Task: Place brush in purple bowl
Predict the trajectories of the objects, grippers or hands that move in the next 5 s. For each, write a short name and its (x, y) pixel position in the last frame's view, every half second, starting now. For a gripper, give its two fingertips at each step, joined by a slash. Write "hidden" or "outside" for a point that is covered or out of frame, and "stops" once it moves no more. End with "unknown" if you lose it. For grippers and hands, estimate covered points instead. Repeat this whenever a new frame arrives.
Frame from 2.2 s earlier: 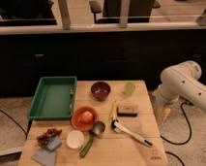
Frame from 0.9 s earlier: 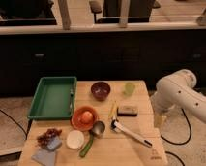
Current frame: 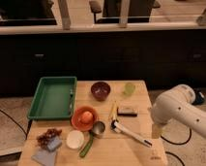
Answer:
robot's right gripper: (154, 137)/(149, 112) (153, 141)/(147, 116) (150, 146)/(144, 121) (148, 148)/(143, 124) (147, 150)/(141, 126) (146, 153)/(140, 129) (147, 154)/(141, 130) stops

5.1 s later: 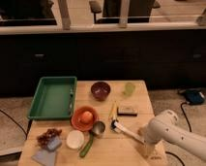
white dish brush: (131, 133) (131, 133) (131, 133) (131, 133) (131, 133) (131, 133) (131, 133) (131, 133) (131, 131) (131, 129) (131, 127)
robot's right gripper: (147, 155)/(141, 131) (147, 155)/(141, 131) (143, 153)/(137, 129) (139, 151)/(132, 127) (134, 149)/(127, 126) (138, 150)/(131, 127) (138, 150)/(131, 127) (140, 151)/(133, 128) (139, 151)/(132, 128) (136, 146)/(131, 132) (133, 139)/(133, 137)

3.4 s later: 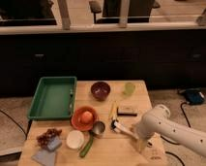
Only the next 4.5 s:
white dish brush: (131, 133) (131, 132) (131, 130) (131, 128) (131, 126) (131, 124) (131, 122) (131, 120) (131, 118) (131, 117)
robot's right gripper: (140, 151)/(133, 128) (139, 151)/(132, 128) (137, 149)/(131, 130) (133, 140)/(132, 137) (135, 139)/(134, 137) (137, 137)/(137, 135) (137, 132)/(137, 130) (136, 127)/(135, 125) (135, 123)/(134, 121) (132, 118)/(132, 117)

